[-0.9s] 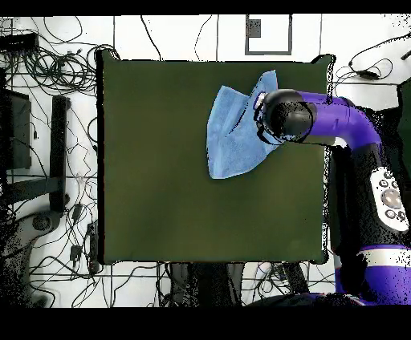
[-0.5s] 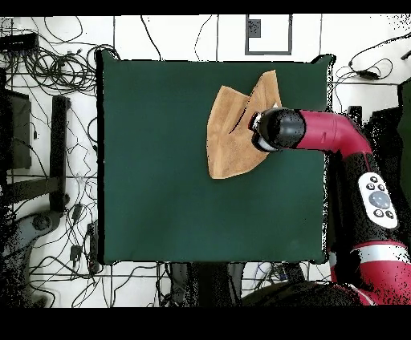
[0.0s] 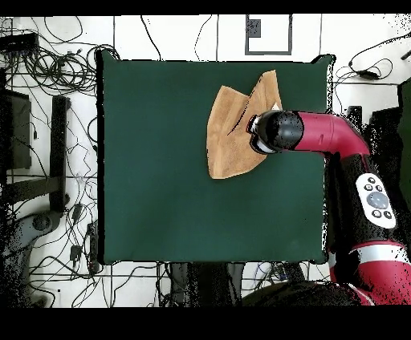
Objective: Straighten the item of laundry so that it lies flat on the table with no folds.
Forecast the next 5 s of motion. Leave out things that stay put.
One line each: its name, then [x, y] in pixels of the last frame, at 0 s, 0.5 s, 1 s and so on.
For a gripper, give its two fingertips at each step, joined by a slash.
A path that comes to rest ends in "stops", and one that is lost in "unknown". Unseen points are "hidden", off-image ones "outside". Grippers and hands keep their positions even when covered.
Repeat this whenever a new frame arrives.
gripper: [258, 126]/[269, 132] [257, 127]/[269, 132] [257, 129]/[268, 134] [261, 136]/[273, 142] [274, 140]/[286, 147] [274, 139]/[286, 145] [269, 131]/[281, 137] [266, 132]/[278, 138] [265, 132]/[277, 137] [261, 135]/[272, 141] [261, 136]/[272, 141]

